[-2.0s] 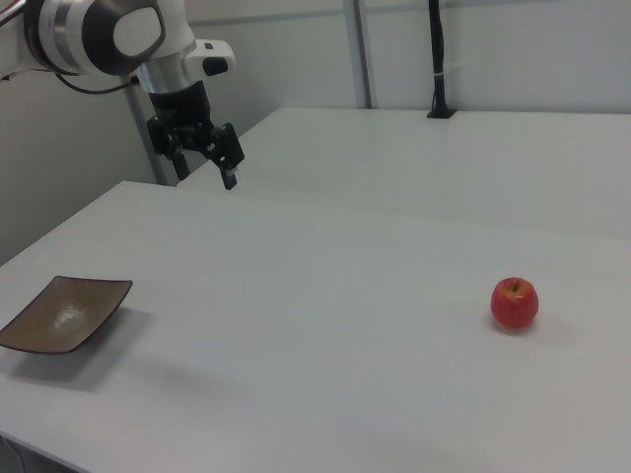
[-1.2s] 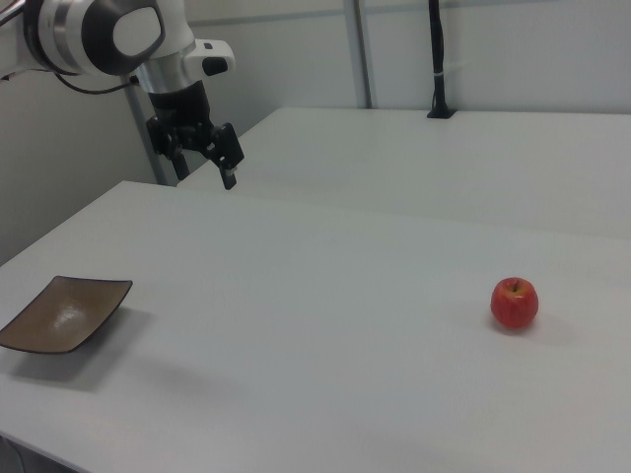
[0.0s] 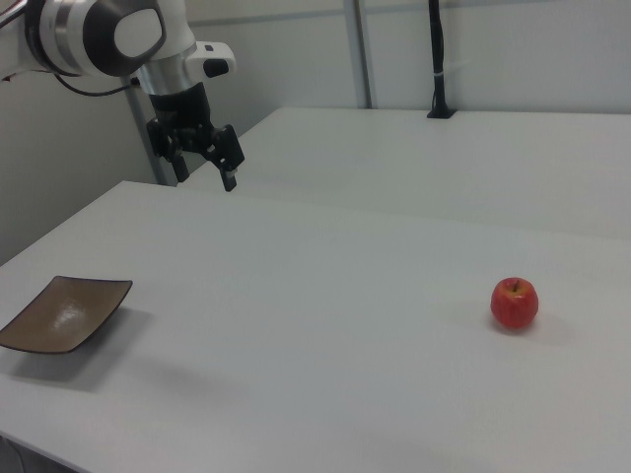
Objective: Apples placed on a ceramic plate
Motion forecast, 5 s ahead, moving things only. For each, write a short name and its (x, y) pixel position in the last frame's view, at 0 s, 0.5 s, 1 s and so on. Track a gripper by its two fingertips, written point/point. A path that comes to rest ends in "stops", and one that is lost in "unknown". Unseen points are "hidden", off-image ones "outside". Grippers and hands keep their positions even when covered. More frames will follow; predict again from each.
red apple: (515, 303) (515, 303) (515, 303) (515, 303) (515, 303) (515, 303) (514, 303) (513, 302) (512, 301) (508, 266) (396, 232)
gripper: (231, 189)/(188, 181) (258, 177)/(213, 171) (334, 175)/(284, 173) (426, 189)/(375, 190) (499, 224)/(448, 223) (528, 258)/(478, 256) (538, 288)/(489, 284) (536, 300)/(487, 294) (533, 300)/(495, 298) (531, 263)/(492, 263) (430, 178)/(390, 178)

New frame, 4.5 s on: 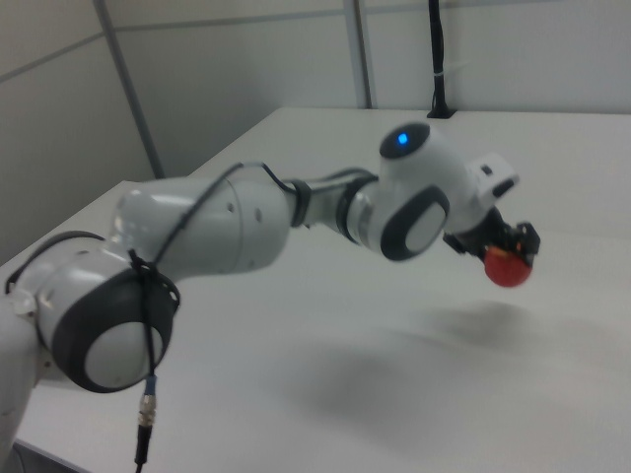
red apple: (508, 263) (388, 230) (268, 196) (157, 195) (56, 230) (42, 272) (47, 297) (55, 307) (60, 313) stops
gripper: (528, 257)/(489, 257) (420, 175)/(380, 175) (285, 177)/(245, 174) (163, 184)/(125, 182) (66, 226)/(29, 226) (58, 270)/(25, 271) (75, 300)/(44, 303) (80, 303)/(48, 308) (83, 299)/(45, 303) (77, 250)/(41, 252) (77, 188)/(45, 182)

